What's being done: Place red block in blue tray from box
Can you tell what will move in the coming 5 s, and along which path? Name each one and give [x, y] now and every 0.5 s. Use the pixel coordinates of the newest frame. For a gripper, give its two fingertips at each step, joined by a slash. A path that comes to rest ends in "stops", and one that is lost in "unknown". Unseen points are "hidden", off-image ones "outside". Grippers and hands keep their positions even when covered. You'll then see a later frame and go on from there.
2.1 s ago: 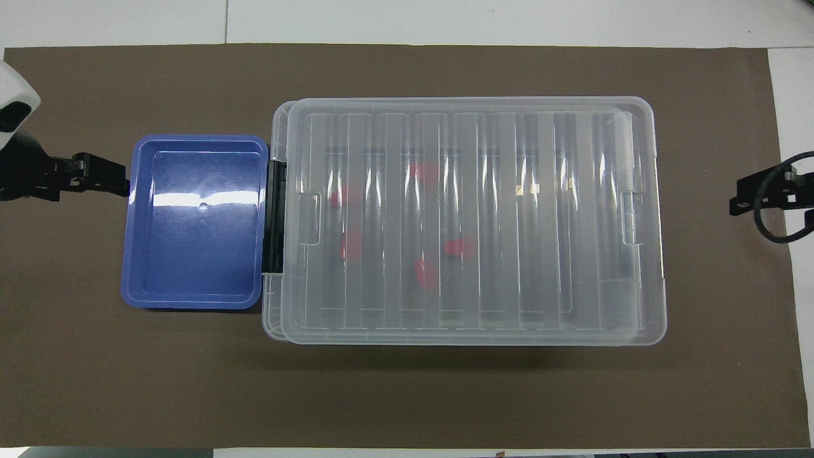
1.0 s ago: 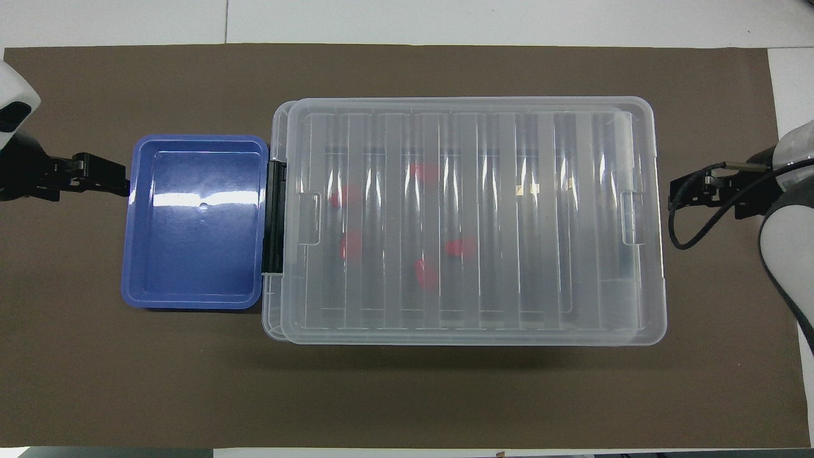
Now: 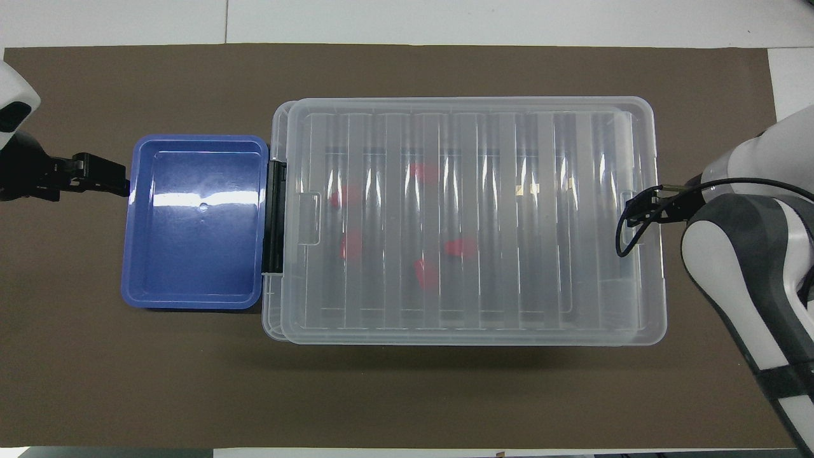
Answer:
clear plastic box lid: [472, 221] [488, 222] [512, 224] [539, 224] [559, 225] [588, 225] [595, 226] stops
robot's left gripper: [119, 186]/[52, 191] [119, 186]/[52, 191] [119, 187]/[52, 192] [126, 194]/[57, 198] [120, 191]/[51, 195] [113, 172]/[46, 178] [118, 170]/[51, 175] [205, 176]/[141, 181] [314, 204]/[257, 212] [357, 223]/[306, 232] [367, 235]/[319, 244]
robot's right gripper: [687, 227]/[633, 221] [708, 228]/[654, 225] [740, 230]/[686, 227] [768, 234]/[715, 232] [786, 236]/[733, 236] outside/[763, 240] outside/[771, 243] outside/[775, 234] outside/[776, 208] outside/[750, 203] outside/[747, 203]

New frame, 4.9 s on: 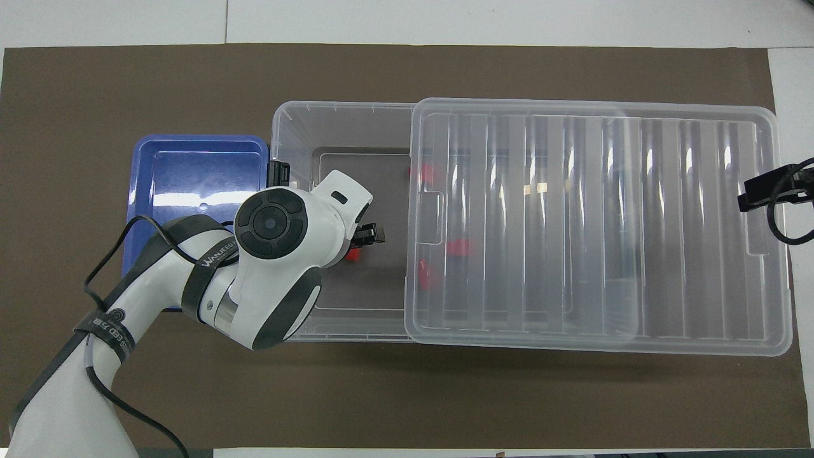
red block: [351, 244] hidden hidden hidden hidden hidden hidden [179, 201] [191, 199] [198, 200] [198, 201]
robot's left gripper: [366, 233]/[317, 242] [373, 248]/[328, 255] [372, 249]/[334, 255] [360, 250]/[344, 253] [354, 246]/[337, 249] [331, 235]/[312, 239] [281, 221]/[260, 226] [189, 209]/[169, 211] [196, 206]/[179, 208] [200, 205]/[181, 207] [191, 192]/[140, 196]
robot's right gripper: outside/[747, 203] outside/[747, 202] outside/[747, 202] outside/[747, 202] outside/[747, 202] outside/[747, 202] outside/[747, 202] outside/[748, 202] outside/[748, 202] outside/[759, 201] outside

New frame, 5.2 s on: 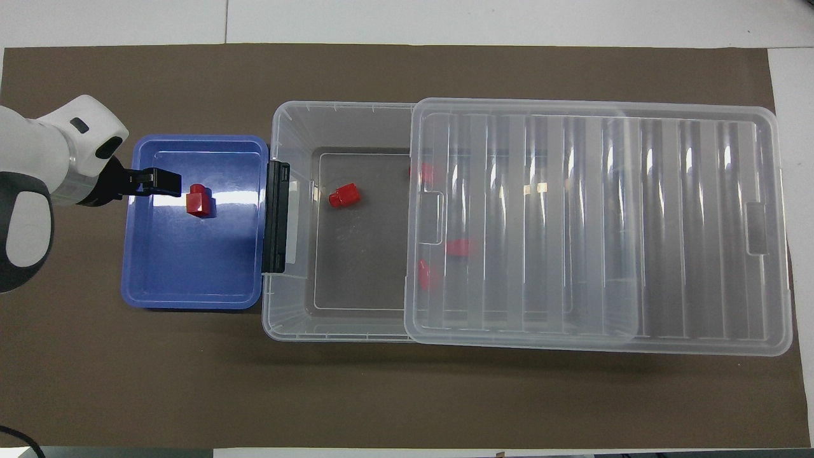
clear plastic box lid: [595, 226] [595, 226] [581, 226] [537, 223] [514, 223] [494, 223] [485, 222] [479, 221] stops
robot's left gripper: [174, 187]/[120, 191] [134, 178]/[70, 181] [116, 183]/[47, 187] [115, 191]/[46, 195] [110, 191]/[41, 196] stops
robot's right gripper: outside [804, 217]/[803, 217] [769, 208]/[769, 208] [724, 204]/[724, 204] [699, 208]/[699, 208] [679, 207]/[678, 207] [669, 207]/[669, 207] [661, 206]/[660, 206] stops

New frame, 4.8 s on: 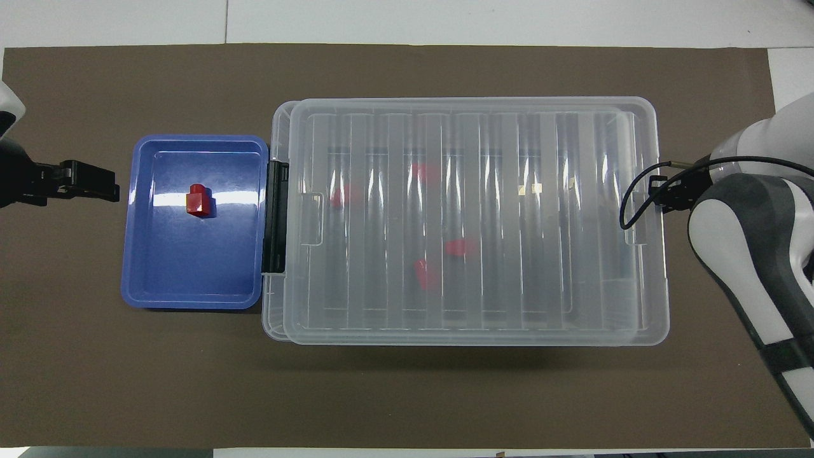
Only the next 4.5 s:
robot's right gripper: [660, 206]/[659, 206] [657, 207]/[656, 207] [688, 202]/[688, 202] [772, 212]/[771, 212] [796, 217]/[743, 206] [800, 211]/[731, 198] stops

